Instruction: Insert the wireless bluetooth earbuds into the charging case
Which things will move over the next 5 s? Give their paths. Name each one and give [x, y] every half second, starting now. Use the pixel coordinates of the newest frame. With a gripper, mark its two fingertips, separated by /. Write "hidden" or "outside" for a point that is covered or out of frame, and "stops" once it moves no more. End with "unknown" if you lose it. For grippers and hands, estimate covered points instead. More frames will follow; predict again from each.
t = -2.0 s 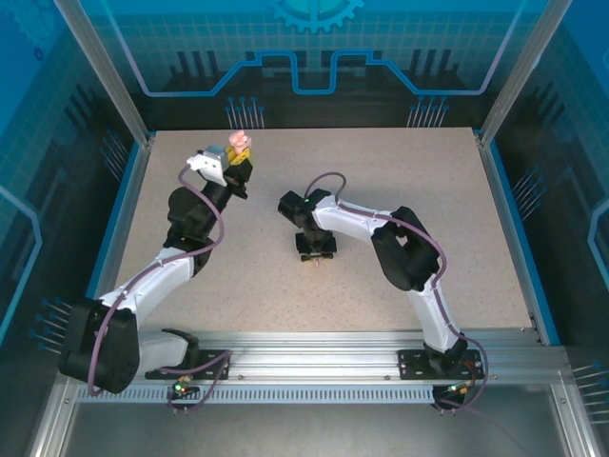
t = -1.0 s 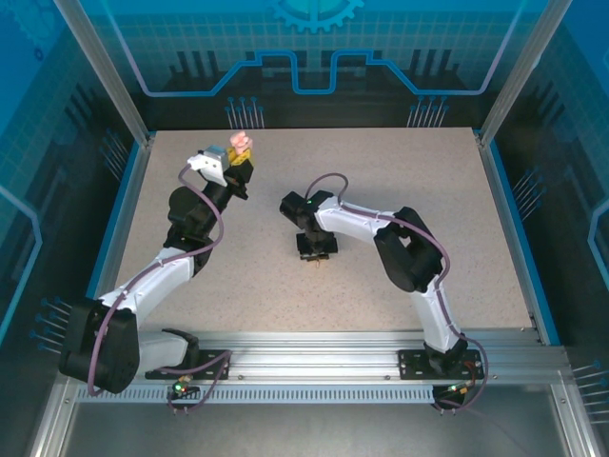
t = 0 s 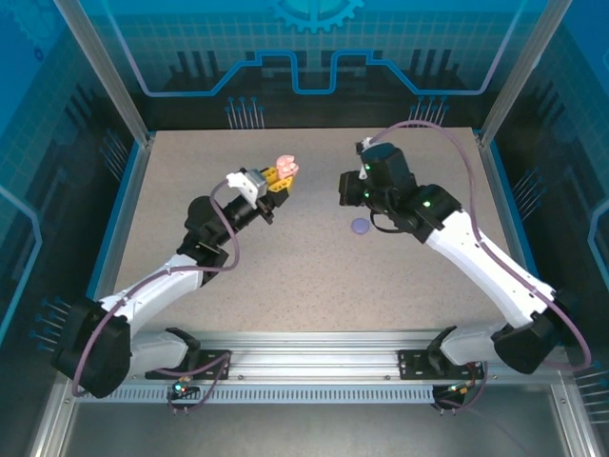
pink charging case: [286, 167] [306, 172] [309, 172] [310, 171] [311, 172] [311, 173] [312, 172] [314, 172] [315, 172] [316, 174] [316, 180]
pink earbud: hidden [333, 162] [316, 170] [306, 175] [307, 176] [309, 177] [310, 176] [311, 176] [313, 175] [314, 177] [315, 182]
robot's left gripper: [285, 172]/[290, 177] [305, 177]/[309, 182] [310, 175]/[314, 182] [310, 176]/[314, 182] [311, 177]/[315, 183] [311, 177]/[315, 183] [311, 177]/[316, 183] [311, 177]/[315, 183] [314, 179]/[319, 185] [314, 179]/[318, 185] [314, 186]/[318, 192]
robot's right gripper: [344, 181]/[345, 181] [338, 151]/[339, 150] [314, 161]/[315, 160] [315, 165]/[315, 164] [315, 166]/[315, 166] [317, 167]/[317, 167] [316, 169]/[316, 169] [312, 173]/[318, 169] [305, 164]/[322, 153] [326, 136]/[344, 136] [320, 143]/[339, 145]

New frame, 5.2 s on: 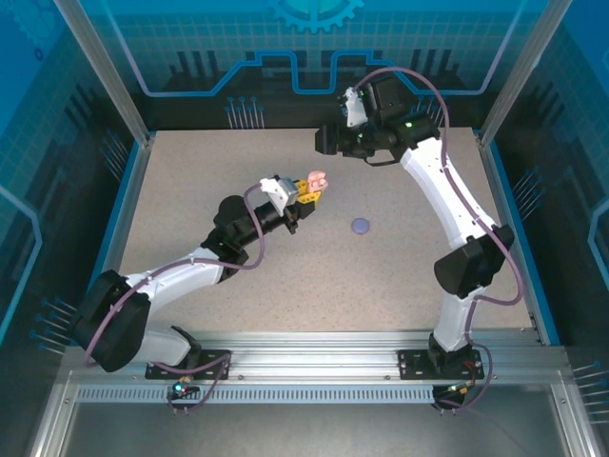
pink charging case: [317, 182] [320, 184] [321, 187] [321, 190] [313, 197] [307, 217] hidden hidden [309, 227] stops
robot's left gripper: [315, 187]/[319, 192] [317, 189]/[321, 194] [319, 191]/[323, 196] [319, 189]/[323, 194] [309, 199]/[314, 200] [305, 224]/[310, 222] [312, 226]/[317, 225] [304, 231]/[313, 227] [285, 228]/[304, 222] [244, 189]/[275, 185] [201, 205]/[236, 207]
robot's right gripper: [317, 145]/[335, 148] [315, 160]/[333, 160] [318, 170]/[335, 170] [345, 175]/[365, 178] [370, 204]/[389, 210] [368, 223]/[387, 229] [370, 222]/[390, 227] [373, 223]/[393, 228] [374, 219]/[396, 224] [374, 208]/[409, 213] [398, 204]/[434, 206]

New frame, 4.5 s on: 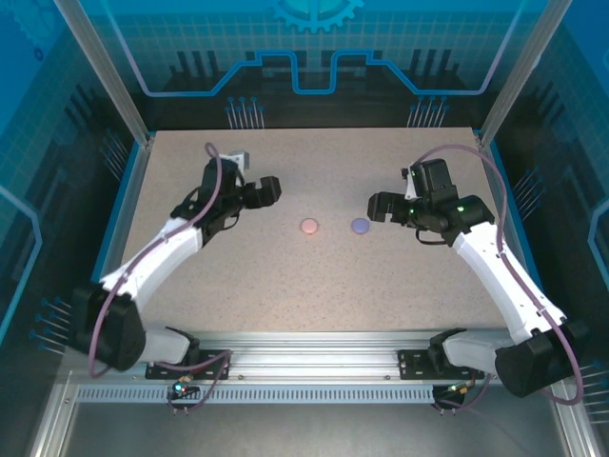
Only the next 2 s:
robot's left gripper: [243, 189]/[274, 185] [200, 206]/[235, 207] [200, 215]/[233, 217] [205, 217]/[237, 221] [199, 211]/[230, 211]
robot's right gripper: [375, 207]/[409, 212] [398, 204]/[434, 205] [409, 212]/[443, 213] [396, 218]/[428, 215] [395, 216]/[428, 212]

